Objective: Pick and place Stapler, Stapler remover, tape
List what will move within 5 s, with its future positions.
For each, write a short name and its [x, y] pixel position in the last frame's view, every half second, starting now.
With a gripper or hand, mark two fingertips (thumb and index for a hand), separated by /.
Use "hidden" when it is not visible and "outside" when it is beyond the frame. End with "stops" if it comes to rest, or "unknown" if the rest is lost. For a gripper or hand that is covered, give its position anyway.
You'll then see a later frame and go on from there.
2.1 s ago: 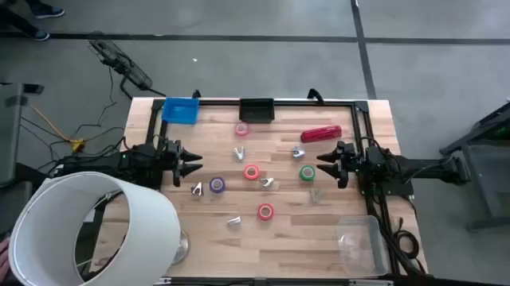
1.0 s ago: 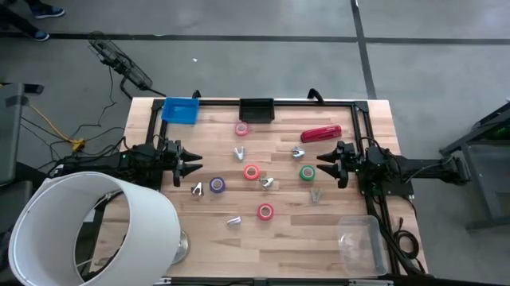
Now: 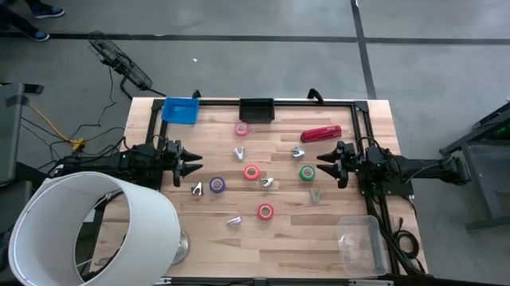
robot's right gripper: [316, 166]/[316, 158] [316, 166]/[316, 158] [316, 166]/[316, 158] [316, 166]/[316, 158] [318, 160]/[318, 153] [324, 149]/[325, 140] [325, 141]/[326, 129] [322, 141]/[322, 124] [321, 141]/[316, 127] [318, 144]/[314, 130] [316, 146]/[313, 132]

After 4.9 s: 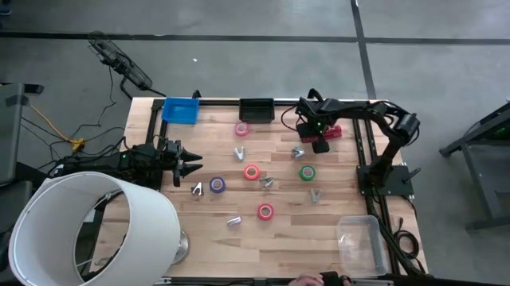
red stapler: [321, 133] [322, 135] [323, 137] [323, 133] [323, 134] [325, 137] [329, 148] [336, 163] [347, 182] [358, 204] [352, 222]
robot's right gripper: [316, 146]/[313, 133] [317, 147]/[314, 135] [316, 145]/[314, 137] [315, 138]/[315, 130] [315, 136]/[317, 128] [318, 141]/[320, 133] [319, 147]/[321, 139] [328, 164]/[329, 155] [338, 185]/[339, 175] [343, 203]/[347, 193] [342, 214]/[351, 208]

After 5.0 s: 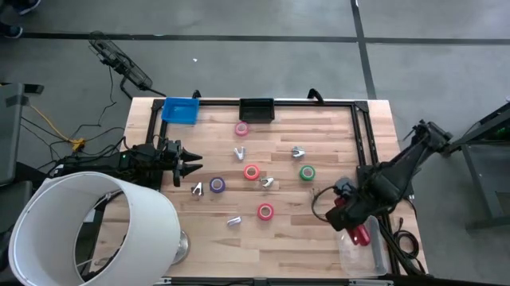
red stapler: [352, 222] [360, 232] [357, 239] [363, 244] [367, 247] [366, 250] [354, 246] stops
robot's right gripper: [342, 214]/[351, 208] [352, 224]/[362, 220] [345, 231]/[355, 228] [352, 236]/[362, 232] [359, 240]/[368, 235] [355, 242]/[363, 237] [359, 242]/[372, 231] [354, 231]/[363, 221] [347, 205]/[357, 194] [335, 181]/[350, 173] [313, 169]/[328, 164]

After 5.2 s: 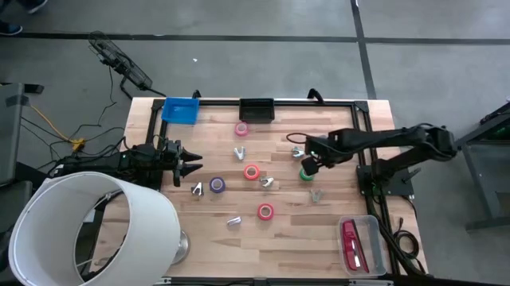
green tape roll: [307, 172] [308, 173] [309, 173] [311, 173] [308, 167] [305, 162] hidden hidden hidden hidden hidden
human hand: outside outside outside outside outside outside outside [278, 284]/[291, 266] [274, 271]/[285, 253] [269, 258]/[280, 240] [268, 258]/[281, 241]
robot's right gripper: [312, 170]/[328, 163] [310, 171]/[326, 163] [313, 175]/[327, 168] [316, 173]/[324, 170] [318, 172]/[320, 172] [315, 170]/[316, 169] [301, 143]/[302, 142] [282, 113]/[283, 111] [270, 100]/[271, 98] stops

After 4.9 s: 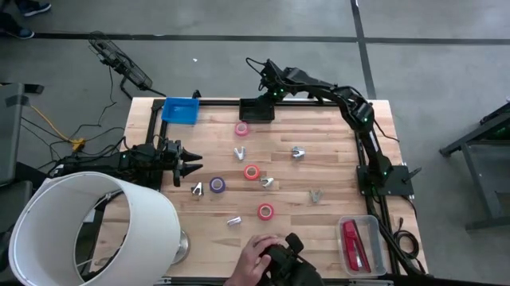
human hand: [268, 258]/[281, 241] [269, 257]/[279, 240] [273, 257]/[282, 241] [279, 265]/[289, 246] outside outside outside outside outside outside outside
robot's right gripper: [268, 102]/[270, 100] [266, 105]/[268, 103] [263, 108]/[269, 102] [277, 116]/[282, 108] [294, 131]/[301, 124] [300, 152]/[309, 147] [286, 169]/[288, 158] [278, 202]/[274, 190] [271, 218]/[267, 206] [270, 222]/[266, 210] [271, 223]/[267, 211]

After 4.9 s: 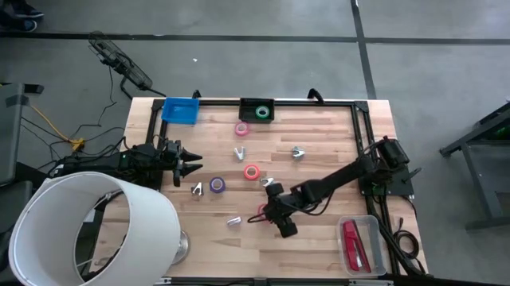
red tape roll: [265, 211] [265, 211] [266, 211] hidden hidden hidden hidden hidden [267, 102] [265, 100] [264, 107]
human hand: outside outside outside outside outside outside outside outside [288, 276]/[295, 261] [279, 265]/[286, 251] [271, 259]/[278, 245]
robot's right gripper: [271, 222]/[267, 211] [265, 223]/[262, 211] [268, 221]/[266, 213] [270, 220]/[269, 216] [271, 220]/[270, 218] [268, 209]/[267, 207] [265, 181]/[264, 179] [268, 140]/[268, 139] [263, 112]/[263, 110] [257, 105]/[258, 104] [258, 108]/[259, 107]

